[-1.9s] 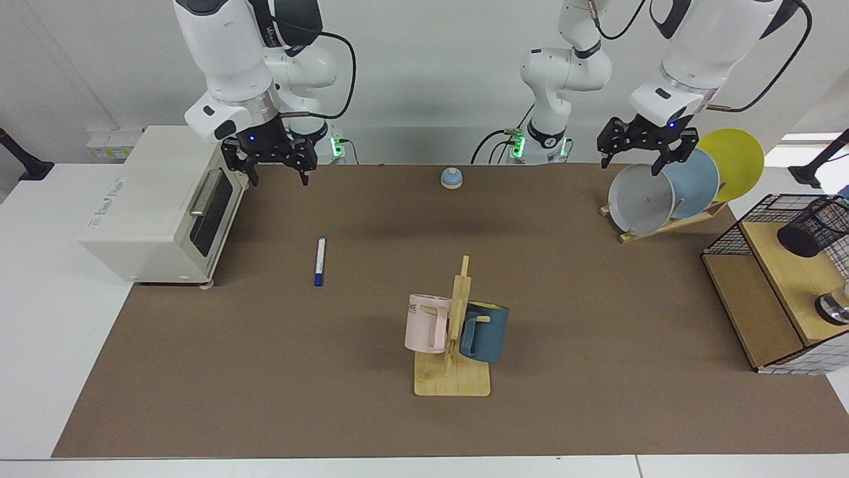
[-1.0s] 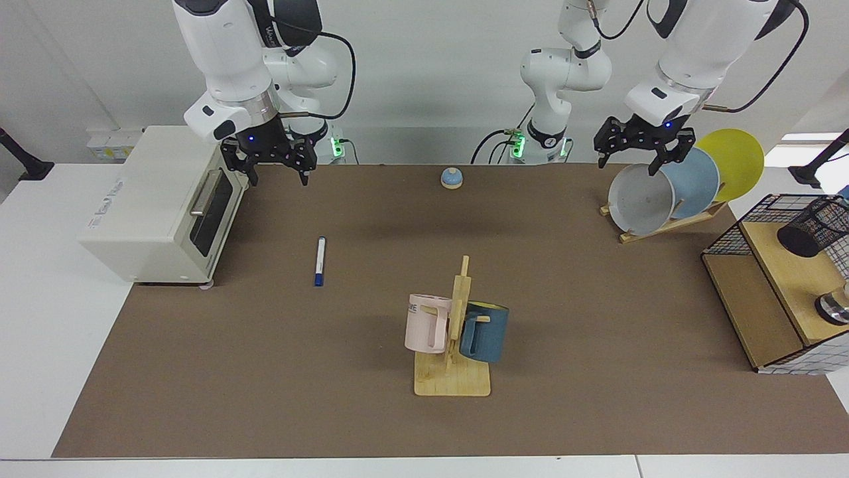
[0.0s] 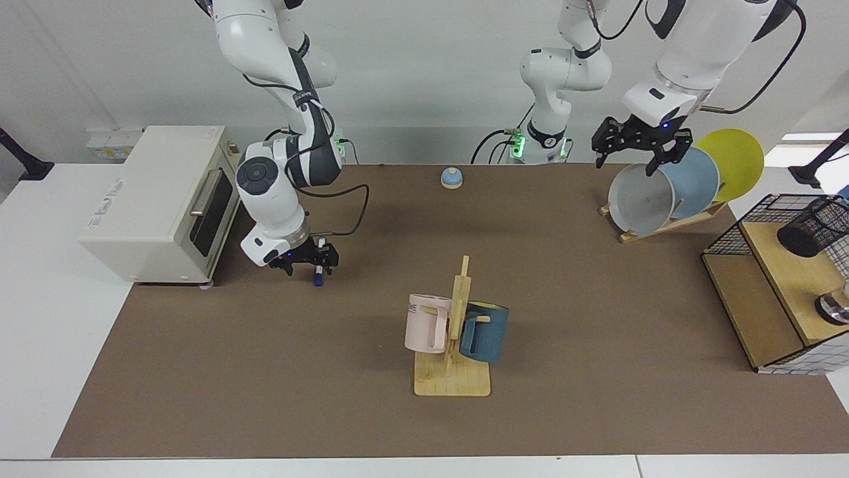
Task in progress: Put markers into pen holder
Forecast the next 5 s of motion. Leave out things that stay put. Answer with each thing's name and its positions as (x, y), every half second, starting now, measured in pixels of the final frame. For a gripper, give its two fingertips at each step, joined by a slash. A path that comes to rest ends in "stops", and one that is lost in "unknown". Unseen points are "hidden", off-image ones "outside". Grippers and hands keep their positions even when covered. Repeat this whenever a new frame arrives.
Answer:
white marker with blue cap: (320, 262) (320, 262) (320, 262) (321, 259) (315, 243) (312, 228) (370, 170) (408, 165) (453, 168) (481, 170) (483, 170)
robot's left gripper: (600, 166)/(646, 173) (599, 166)/(645, 173) (599, 166)/(645, 173) (599, 166)/(645, 173) (595, 165)/(642, 173) (592, 165)/(638, 173) (592, 162)/(638, 176) (612, 164)/(640, 191) (579, 156)/(599, 186) (512, 152)/(525, 181) (484, 163)/(493, 183)
robot's right gripper: (293, 273)/(329, 272) (297, 277)/(331, 276) (312, 277)/(327, 277) (318, 273)/(324, 273) (311, 263)/(318, 262) (306, 214)/(312, 214) (360, 180)/(365, 183) (419, 165)/(422, 169) (452, 167)/(454, 171) (462, 174)/(464, 178) (463, 174)/(465, 178)

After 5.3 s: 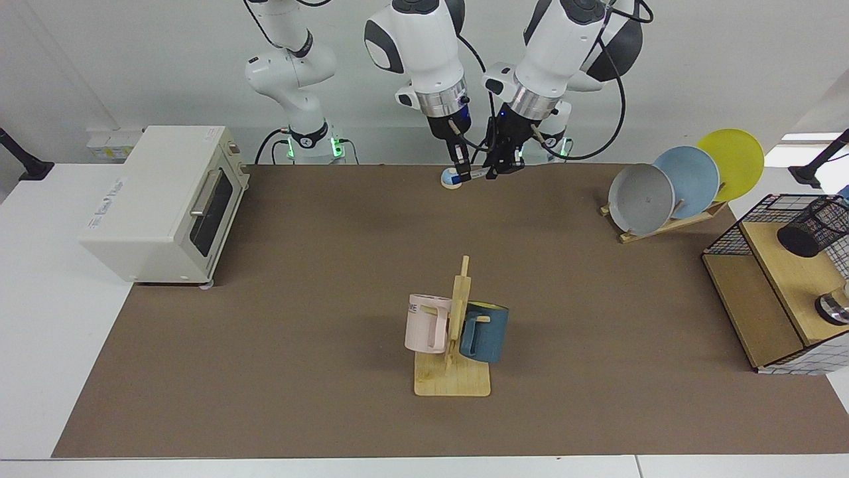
white marker with blue cap: (484, 171) (484, 171) (488, 173) (519, 183) (587, 195) (663, 193) (753, 170) (823, 147) hidden hidden hidden
robot's left gripper: (486, 170)/(489, 179) (487, 172)/(489, 178) (488, 173)/(491, 178) (516, 181)/(520, 187) (609, 192)/(615, 197) (701, 178)/(709, 181) (814, 134)/(824, 137) outside outside outside outside
robot's right gripper: (465, 174)/(466, 179) (465, 175)/(467, 179) (446, 176)/(454, 195) (382, 189)/(411, 209) (299, 200)/(341, 202) (276, 189)/(322, 187) (261, 187)/(308, 184) (251, 187)/(299, 184) stops

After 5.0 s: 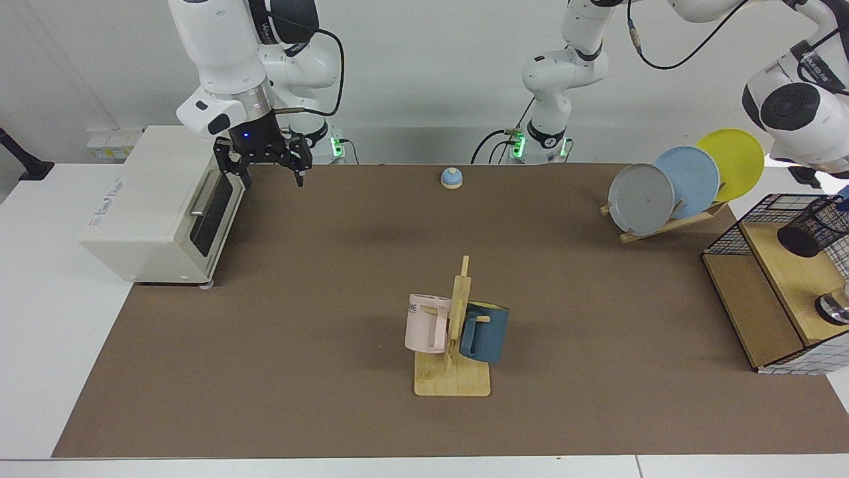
white marker with blue cap: hidden (840, 215) (828, 222) (822, 226) stops
robot's left gripper: outside outside outside (847, 214)/outside (845, 214)/outside (841, 209)/outside (847, 198)/outside (836, 172)/outside (759, 159)/(801, 188) (669, 156)/(718, 174) (629, 163)/(677, 170)

